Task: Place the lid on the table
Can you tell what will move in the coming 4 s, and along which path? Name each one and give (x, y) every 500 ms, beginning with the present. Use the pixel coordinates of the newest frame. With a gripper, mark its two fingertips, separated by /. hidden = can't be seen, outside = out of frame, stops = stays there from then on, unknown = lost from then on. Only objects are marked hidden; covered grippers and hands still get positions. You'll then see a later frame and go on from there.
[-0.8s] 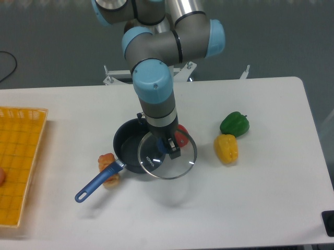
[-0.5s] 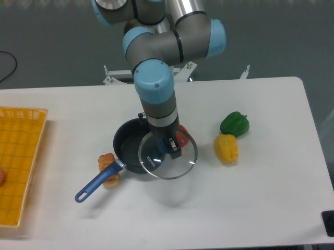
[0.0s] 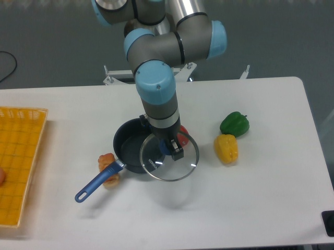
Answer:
glass lid with blue knob: (170, 156) (182, 162) (192, 168) (192, 172) (191, 174) (190, 175) stops
gripper: (175, 156)/(166, 139) (186, 162)/(176, 146) (199, 168)/(188, 152) (198, 171)/(187, 156) (198, 175)/(187, 159) (197, 177)/(186, 162) stops

